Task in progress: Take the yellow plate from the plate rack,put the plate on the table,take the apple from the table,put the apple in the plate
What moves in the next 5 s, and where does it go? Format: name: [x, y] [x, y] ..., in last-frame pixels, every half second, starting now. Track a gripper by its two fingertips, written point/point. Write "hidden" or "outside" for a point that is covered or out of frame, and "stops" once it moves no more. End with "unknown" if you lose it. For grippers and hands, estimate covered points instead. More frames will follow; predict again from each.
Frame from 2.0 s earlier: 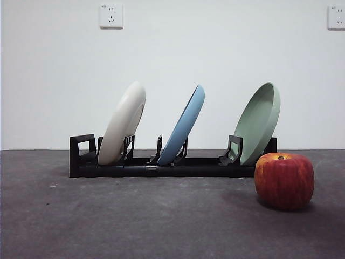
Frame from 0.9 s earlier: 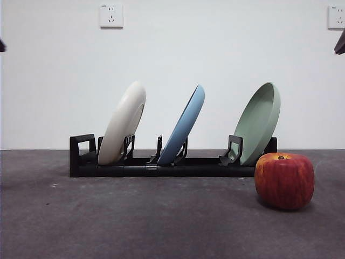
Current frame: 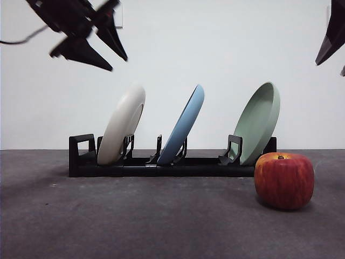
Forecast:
cream plate: [122, 123] [122, 123] [122, 98] [85, 19] [115, 100] [138, 189] [140, 195] stops
red apple: [284, 181] [284, 181] [284, 181] [284, 181] [284, 181] [284, 181] [284, 181] [285, 181] [268, 155] [219, 94] [146, 137]
left gripper: [112, 70]/[127, 60] [127, 90]/[142, 86] [136, 65]/[142, 65] outside [168, 96]/[174, 100] [182, 184]/[193, 192] [175, 170]/[209, 187] outside outside outside outside
right gripper: [317, 65]/[342, 75] [317, 65]/[342, 75] [317, 65]/[342, 75] [318, 65]/[342, 75] [318, 65]/[342, 75] [316, 64]/[340, 75] [298, 65]/[327, 78] [258, 108]/[302, 115] [239, 153]/[287, 148] [194, 102]/[241, 96] [119, 147]/[166, 136]

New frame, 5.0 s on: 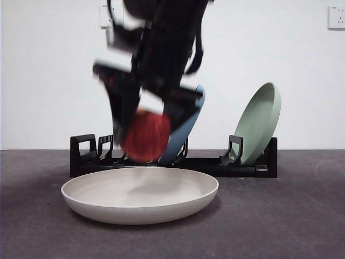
red apple: [146, 135] [146, 175] [143, 175] [140, 175] stops
left gripper: outside outside outside outside outside [88, 13]/[91, 10] [50, 91]/[54, 85] [37, 91]/[42, 86] [31, 78]/[37, 73] outside outside
right gripper: [119, 145]/[166, 134] [118, 190]/[166, 178] [114, 176]/[169, 169] [137, 94]/[185, 98] [224, 14]/[238, 19] outside [301, 95]/[304, 100] [309, 111]/[312, 116] stops

